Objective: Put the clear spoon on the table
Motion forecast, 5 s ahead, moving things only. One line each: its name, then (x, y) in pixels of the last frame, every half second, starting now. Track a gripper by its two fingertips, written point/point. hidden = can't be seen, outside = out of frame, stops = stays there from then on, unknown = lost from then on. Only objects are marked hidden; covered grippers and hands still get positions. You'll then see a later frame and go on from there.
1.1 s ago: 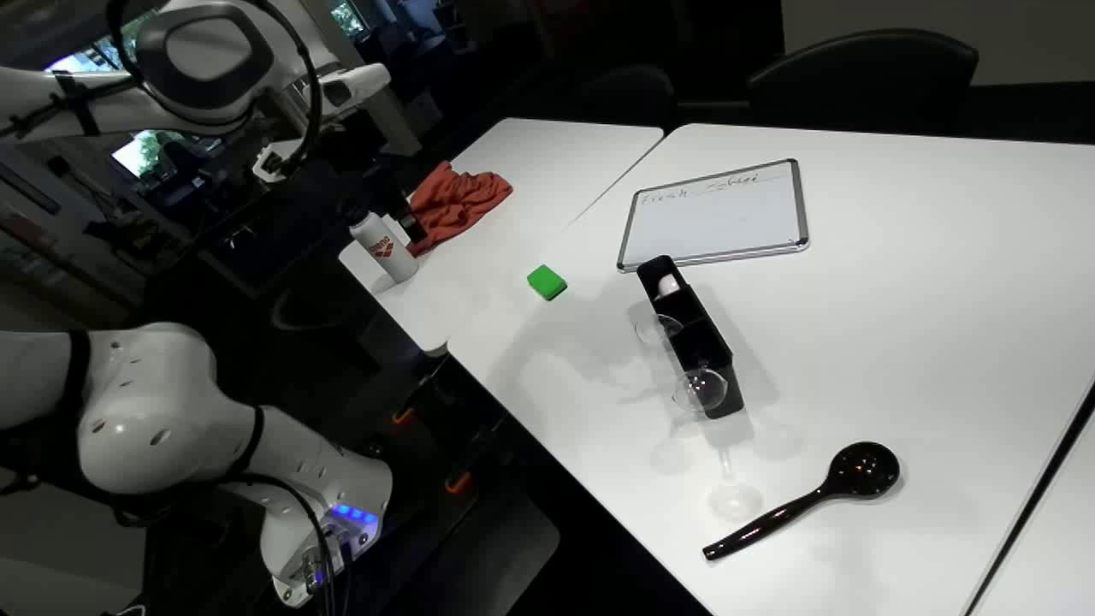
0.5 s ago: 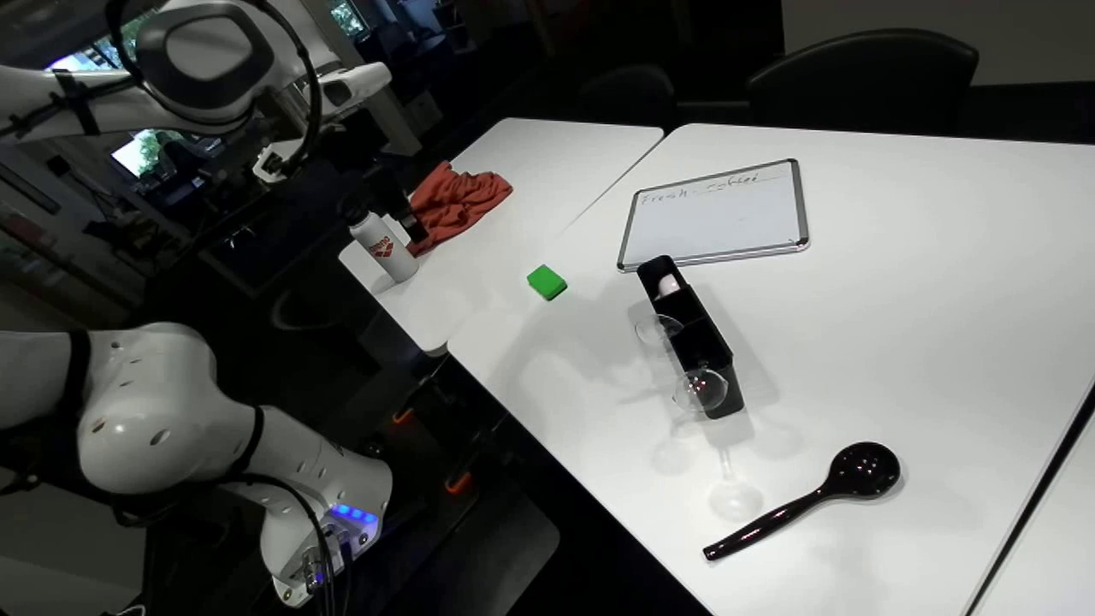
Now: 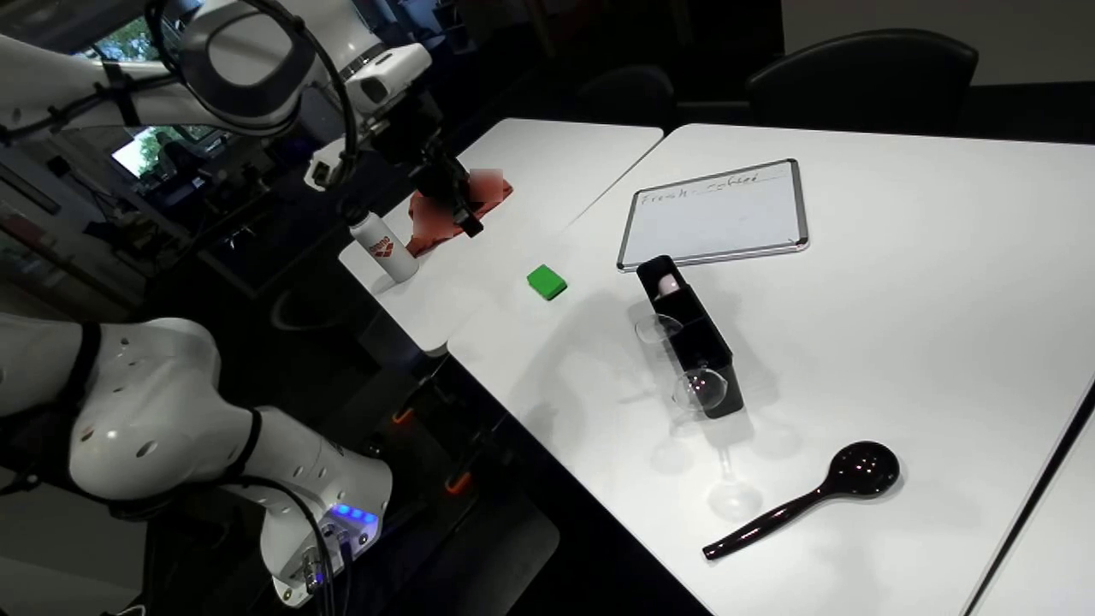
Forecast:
clear plastic spoon: (667, 337) (667, 337) (667, 337) (667, 337) (667, 337) (667, 337) (667, 337) (669, 327) (655, 293) (596, 237) (531, 224)
clear plastic spoon: (700, 387) (700, 387) (700, 387) (700, 387) (700, 387) (700, 387) (700, 387) (700, 387) (720, 361) (739, 334) (739, 334)
black rectangular utensil holder: (691, 335) (691, 335) (691, 335) (691, 335) (691, 335) (691, 335) (691, 335) (691, 335) (690, 324) (683, 313) (683, 313)
gripper: (480, 229)/(480, 207) (563, 263)/(571, 230) (589, 340)/(609, 302) (592, 352)/(617, 312) (610, 336)/(635, 294) (624, 331)/(645, 293) (636, 338)/(653, 307) (647, 325)/(652, 315) (635, 288)/(637, 285) (578, 239)/(579, 236) (513, 219)/(513, 217)

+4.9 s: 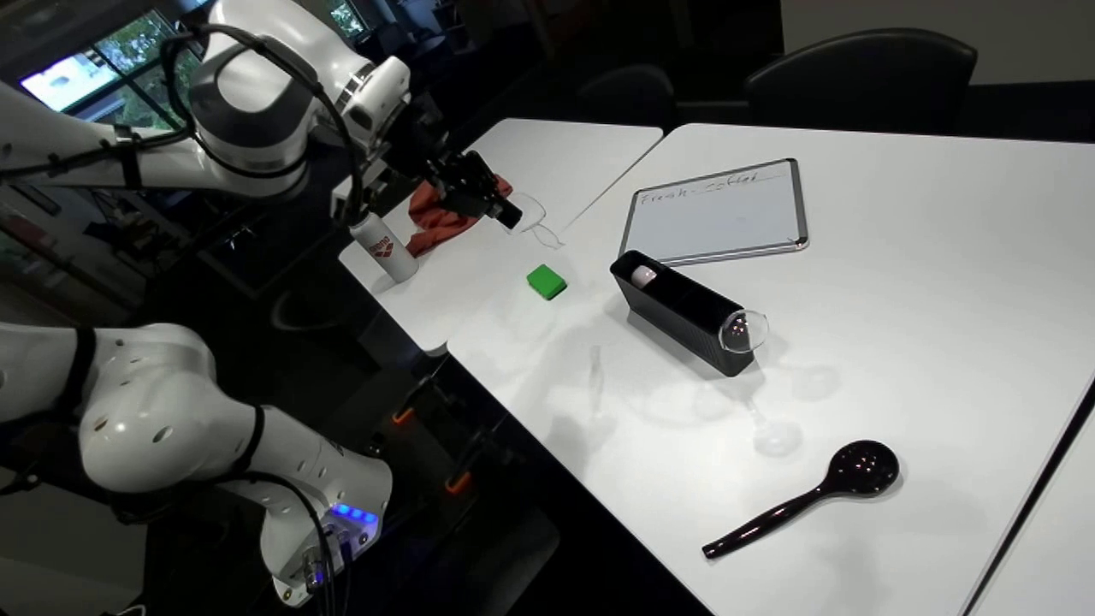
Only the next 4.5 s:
clear plastic spoon: (532, 221) (526, 245) (530, 284) (536, 323) (544, 360) (572, 374) (600, 387) (631, 402) (651, 401) (618, 383)
gripper: (518, 220)/(519, 217) (521, 243)/(519, 241) (544, 299)/(541, 296) (554, 351)/(551, 348) (566, 367)/(564, 364) (572, 364)/(570, 360) (601, 375)/(598, 371) (635, 405)/(633, 401) (656, 405)/(640, 385) (622, 376)/(592, 334)

